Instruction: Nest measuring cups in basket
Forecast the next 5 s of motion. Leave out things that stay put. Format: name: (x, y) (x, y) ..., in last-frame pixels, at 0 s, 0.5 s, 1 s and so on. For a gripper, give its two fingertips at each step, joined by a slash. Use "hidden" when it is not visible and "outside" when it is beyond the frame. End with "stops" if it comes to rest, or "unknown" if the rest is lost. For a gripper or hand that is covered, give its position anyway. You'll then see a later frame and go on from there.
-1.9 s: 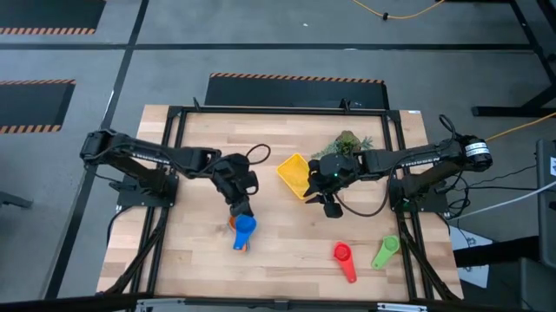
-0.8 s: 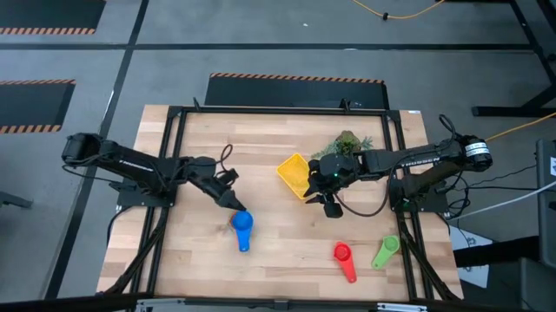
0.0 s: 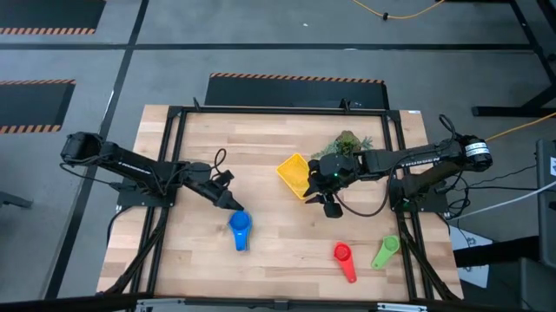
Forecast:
robot's left gripper: (244, 209)/(244, 210) (242, 208)/(244, 209) (246, 196)/(247, 198) (247, 188)/(249, 190) (246, 192)/(248, 194) (245, 195)/(247, 198) stops
robot's right gripper: (306, 203)/(304, 197) (306, 203)/(304, 197) (307, 203)/(305, 198) (322, 221)/(320, 217) (341, 231)/(341, 226) (347, 239)/(347, 234) (347, 241)/(349, 236) (348, 243)/(351, 239) (347, 246)/(350, 242) (347, 250)/(349, 247) (340, 241)/(340, 241)

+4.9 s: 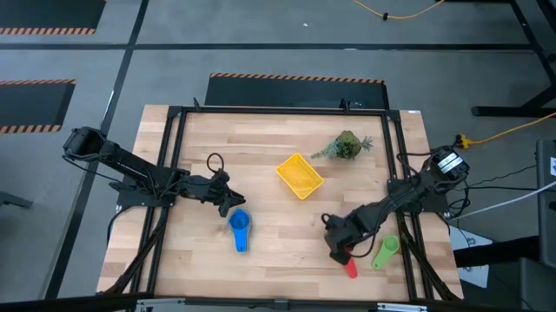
red measuring cup: (346, 257) (312, 237) (290, 217) (286, 207) (282, 199) (281, 202) (282, 204) (281, 205) (278, 205) stops
robot's left gripper: (245, 198)/(246, 202) (246, 198)/(248, 201) (251, 191)/(251, 193) (251, 181)/(252, 183) (258, 182)/(260, 184) (277, 190)/(279, 192) stops
robot's right gripper: (344, 244)/(344, 244) (309, 227)/(309, 227) (287, 207)/(287, 206) (283, 184)/(283, 184) (280, 188)/(280, 188) (278, 191)/(278, 191) (282, 195)/(282, 195) (276, 194)/(276, 194) stops

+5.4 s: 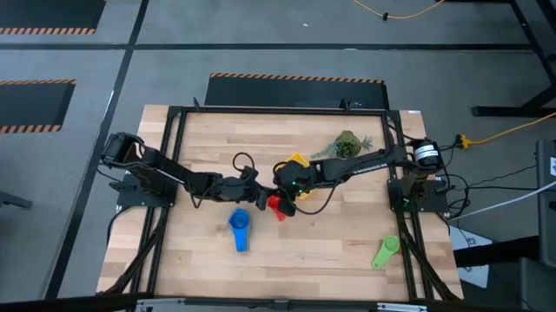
red measuring cup: (276, 205) (276, 209) (275, 218) (256, 224) (241, 228) stops
robot's left gripper: (277, 192)/(277, 192) (276, 194)/(277, 194) (276, 201)/(277, 201) (258, 212)/(258, 212) (247, 213)/(247, 213) (248, 210)/(248, 210) (246, 207)/(248, 209) (243, 206)/(245, 208) (246, 193)/(249, 196) stops
robot's right gripper: (274, 194)/(276, 190) (283, 196)/(283, 191) (313, 190)/(313, 185) (326, 192)/(327, 187) (325, 192)/(326, 188) (325, 192)/(326, 188) (325, 192)/(326, 188) (325, 192)/(326, 188) (328, 202)/(328, 198) (343, 228)/(342, 224) (365, 248)/(364, 243)

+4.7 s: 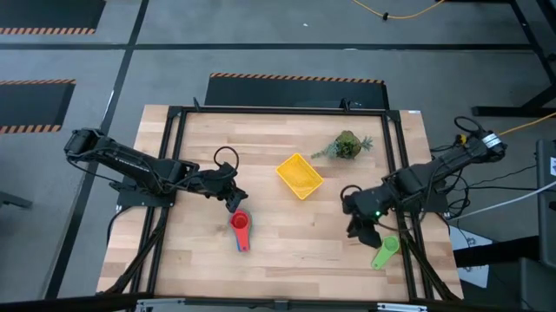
green measuring cup: (387, 250) (387, 250) (387, 250) (387, 250) (387, 250) (387, 250) (386, 251) (379, 252) (364, 253) (348, 255) (324, 244)
robot's right gripper: (349, 237)/(348, 233) (371, 247)/(371, 242) (381, 233)/(382, 228) (393, 225)/(394, 220) (390, 218)/(391, 214) (391, 241)/(392, 236) (390, 239)/(391, 234) (387, 244)/(387, 241) (383, 247)/(383, 247) (353, 245)/(353, 244) (319, 236)/(318, 235)

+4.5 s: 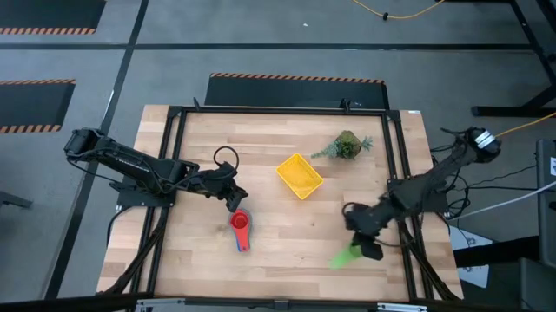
green measuring cup: (348, 255) (324, 244) (300, 234) (285, 229) (277, 228) (270, 226) stops
robot's left gripper: (246, 192)/(249, 195) (246, 192)/(249, 195) (246, 192)/(249, 195) (246, 192)/(249, 195) (246, 192)/(249, 195) (246, 192)/(249, 195) (247, 188)/(249, 191) (256, 178)/(258, 181) (279, 180)/(280, 184) (284, 197)/(286, 201) (273, 210)/(274, 214)
robot's right gripper: (353, 245)/(353, 244) (319, 236)/(318, 235) (288, 221)/(288, 220) (274, 217)/(273, 216) (273, 217)/(271, 216) (274, 217)/(270, 214) (302, 201)/(299, 196) (322, 195)/(320, 189) stops

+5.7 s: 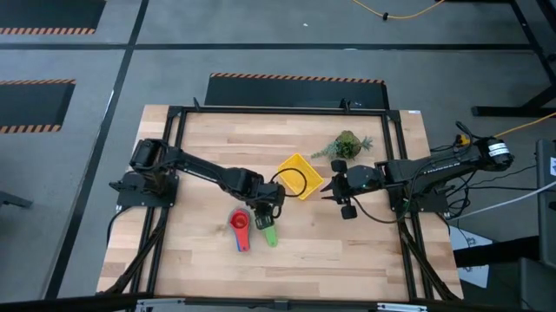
green measuring cup: (268, 226) (268, 226) (275, 222) (276, 219) (273, 224) (257, 228) (244, 231) stops
robot's left gripper: (268, 204)/(269, 211) (267, 206)/(269, 213) (267, 210)/(268, 216) (268, 213)/(268, 213) (268, 215)/(268, 215) (245, 212)/(245, 212) (244, 216)/(243, 217) (247, 220)/(246, 220) (246, 220)/(245, 221) (248, 218)/(245, 221) (252, 218)/(250, 222)

